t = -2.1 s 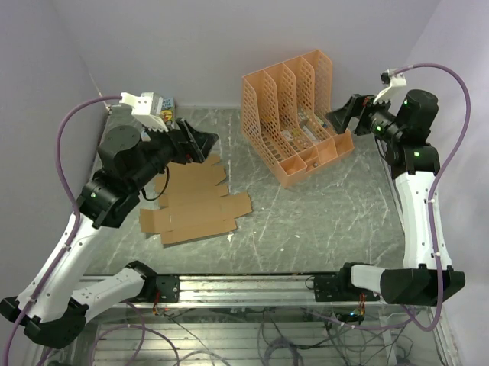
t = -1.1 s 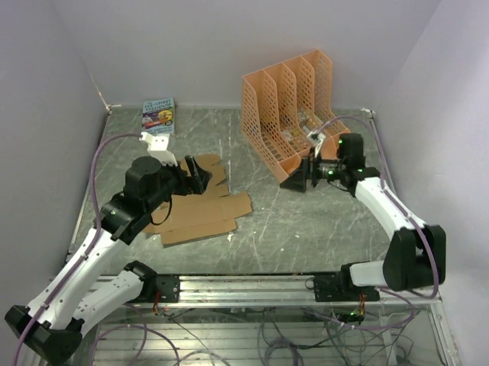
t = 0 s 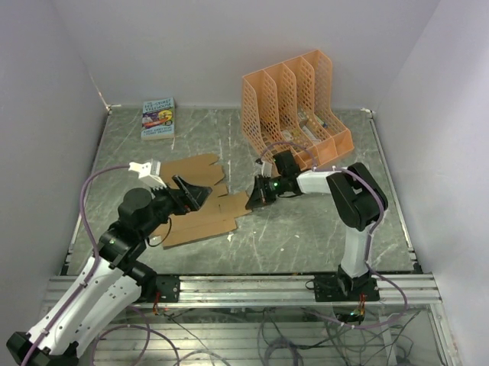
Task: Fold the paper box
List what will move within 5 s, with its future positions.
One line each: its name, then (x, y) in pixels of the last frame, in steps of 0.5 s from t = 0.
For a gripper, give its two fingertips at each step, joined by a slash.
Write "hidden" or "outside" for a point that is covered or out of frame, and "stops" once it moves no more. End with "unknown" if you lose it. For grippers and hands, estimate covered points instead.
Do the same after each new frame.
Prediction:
brown cardboard box blank: (194, 202) (245, 189) (248, 187) (246, 188) (239, 191) (231, 186) (230, 178) (229, 175) (226, 186) (225, 194) (227, 197)
robot's left gripper: (193, 191)/(210, 188) (197, 187)/(215, 186) (177, 185)/(196, 180) (188, 164)/(209, 165) (213, 170)/(213, 170) (204, 176)/(204, 176) (204, 178)/(204, 178) (206, 177)/(206, 177) (201, 171)/(201, 171) (204, 167)/(204, 167) (202, 179)/(202, 179)
robot's right gripper: (246, 207)/(247, 207) (294, 187)/(294, 187) (305, 174)/(305, 173) (303, 175)/(303, 175) (299, 176)/(299, 176) (294, 180)/(301, 171) (293, 187)/(299, 179) (282, 191)/(289, 182) (278, 184)/(284, 166) (283, 184)/(289, 168) (277, 199)/(284, 191)

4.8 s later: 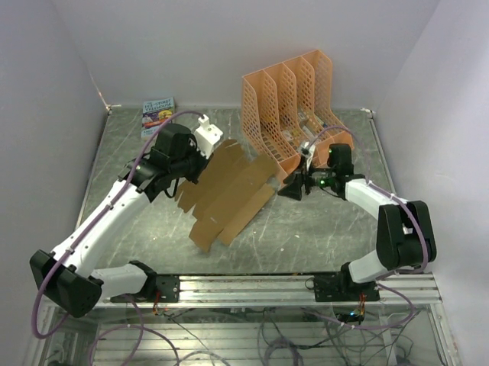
brown cardboard box blank: (226, 194) (228, 200) (228, 201) (226, 204) (223, 207) (219, 208) (214, 207) (211, 207) (211, 206) (211, 205) (214, 208)
robot's left gripper: (206, 167)/(206, 167) (204, 178)/(204, 178) (205, 179)/(205, 179) (206, 180)/(206, 180) (206, 181)/(206, 181) (197, 179)/(197, 179) (185, 182)/(185, 182) (183, 184)/(183, 184) (185, 185)/(185, 185) (188, 184)/(188, 184) (190, 186)/(190, 186)
robot's right gripper: (278, 193)/(283, 182) (267, 203)/(275, 192) (270, 199)/(274, 194) (266, 198)/(266, 197) (260, 208)/(260, 207) (264, 199)/(268, 184) (248, 268)/(242, 249) (239, 256)/(237, 237) (239, 242)/(239, 239) (237, 237)/(238, 235) (234, 228)/(235, 208)

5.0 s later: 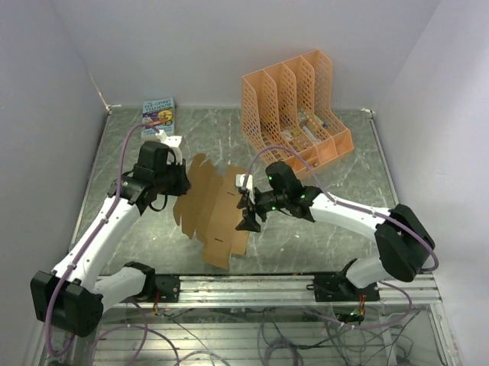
brown cardboard box blank: (214, 208) (221, 210) (225, 210) (226, 213) (228, 213) (225, 206) stops
robot's left gripper: (190, 186)/(190, 186) (194, 190)/(194, 190) (196, 189)/(196, 189) (200, 191)/(200, 191) (201, 187)/(201, 187) (201, 178)/(201, 178) (203, 178)/(203, 178) stops
robot's right gripper: (236, 228)/(237, 209) (216, 247)/(218, 226) (213, 245)/(216, 228) (220, 223)/(221, 220) (243, 198)/(246, 185) (249, 188)/(249, 172) (244, 185)/(243, 172) (248, 177)/(248, 163) (244, 178)/(244, 176) (235, 177)/(236, 176) (233, 183)/(237, 179)

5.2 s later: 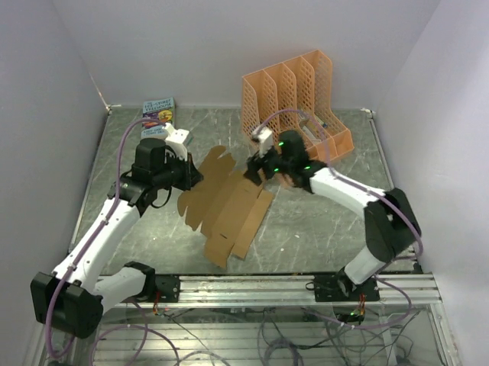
brown cardboard box blank: (225, 205) (219, 185) (220, 177) (227, 174) (236, 173) (242, 172) (242, 171) (239, 176) (230, 189) (229, 199) (231, 201)
robot's left gripper: (202, 177)/(202, 177) (196, 169)/(196, 169) (197, 168)/(197, 168) (201, 166)/(201, 166) (205, 165)/(205, 165) (206, 163)/(206, 163) (205, 163)/(205, 163) (207, 163)/(207, 163) (208, 174)/(208, 174) (217, 189)/(217, 189) (224, 189)/(224, 189)
robot's right gripper: (244, 175)/(256, 161) (272, 186)/(280, 173) (269, 188)/(277, 178) (267, 184)/(275, 173) (270, 179)/(275, 167) (275, 172)/(276, 168) (276, 173)/(277, 170) (271, 174)/(271, 172) (248, 190)/(249, 190) (245, 200)/(247, 200) (245, 198)/(251, 197)

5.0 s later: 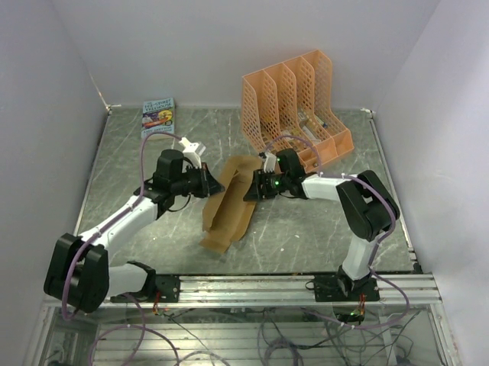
brown cardboard box blank: (231, 201) (232, 202) (233, 200) (234, 198) (234, 196) (232, 192) (230, 193) (228, 192) (229, 191) (227, 188) (228, 187)
robot's left gripper: (224, 189)/(224, 189) (225, 188)/(225, 188) (228, 186)/(228, 186) (233, 185)/(233, 185) (237, 180)/(237, 180) (235, 176)/(235, 176) (233, 179)/(233, 179) (230, 178)/(230, 178) (220, 172)/(220, 172) (213, 165)/(213, 165) (213, 166)/(213, 166)
robot's right gripper: (244, 199)/(251, 198) (251, 192)/(258, 191) (252, 192)/(256, 192) (252, 192)/(256, 192) (253, 194)/(256, 195) (251, 195)/(255, 195) (248, 198)/(254, 198) (247, 200)/(255, 198) (250, 198)/(261, 192) (260, 177)/(262, 154) (244, 162)/(241, 145)

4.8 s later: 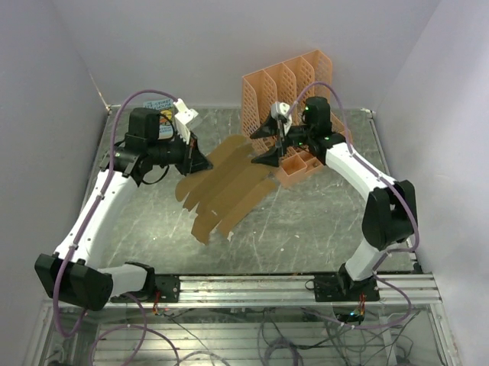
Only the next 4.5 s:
brown cardboard box blank: (226, 188) (233, 185) (238, 180) (241, 178) (233, 172) (216, 169) (209, 190) (214, 203) (211, 205) (210, 206)
robot's left gripper: (213, 166)/(213, 166) (214, 166)/(214, 166) (189, 166)/(207, 180) (196, 173)/(206, 180) (210, 172)/(210, 172) (194, 165)/(194, 165) (187, 175)/(187, 175) (198, 188)/(198, 188) (195, 190)/(195, 190) (195, 191)/(195, 191)
robot's right gripper: (251, 161)/(249, 138) (239, 159)/(239, 158) (252, 154)/(251, 153) (255, 150)/(254, 149) (256, 153)/(256, 152) (285, 143)/(284, 127) (257, 174)/(263, 157) (247, 185)/(257, 173) (247, 180)/(258, 170) (245, 183)/(256, 176)

